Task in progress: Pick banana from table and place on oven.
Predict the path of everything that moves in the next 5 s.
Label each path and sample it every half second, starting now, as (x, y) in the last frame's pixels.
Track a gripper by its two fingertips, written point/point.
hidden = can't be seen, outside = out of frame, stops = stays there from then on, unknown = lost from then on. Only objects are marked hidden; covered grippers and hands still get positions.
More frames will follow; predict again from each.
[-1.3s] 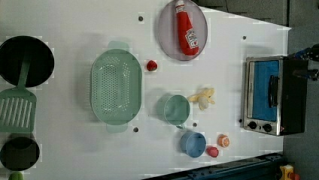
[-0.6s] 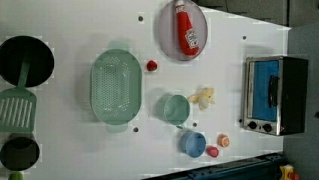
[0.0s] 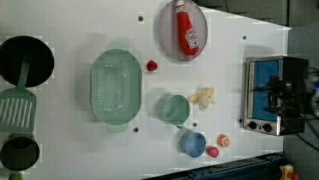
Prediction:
peeled toy banana: (203, 98) (203, 98) (203, 98) (202, 101) (203, 98) (224, 91) (275, 94) (312, 82) (317, 88) (316, 100) (310, 104)
robot gripper: (252, 90)/(263, 109) (220, 89)/(232, 106) (210, 82)/(220, 98) (197, 94)/(207, 105) (197, 96)/(205, 103) (218, 89)/(226, 96) (269, 90)/(281, 99) outside outside (310, 101)/(317, 109) outside

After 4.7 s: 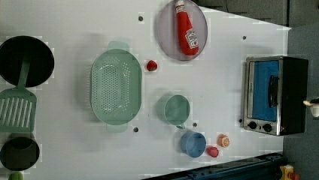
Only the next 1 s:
peeled toy banana: (315, 106) (307, 103) (303, 102)

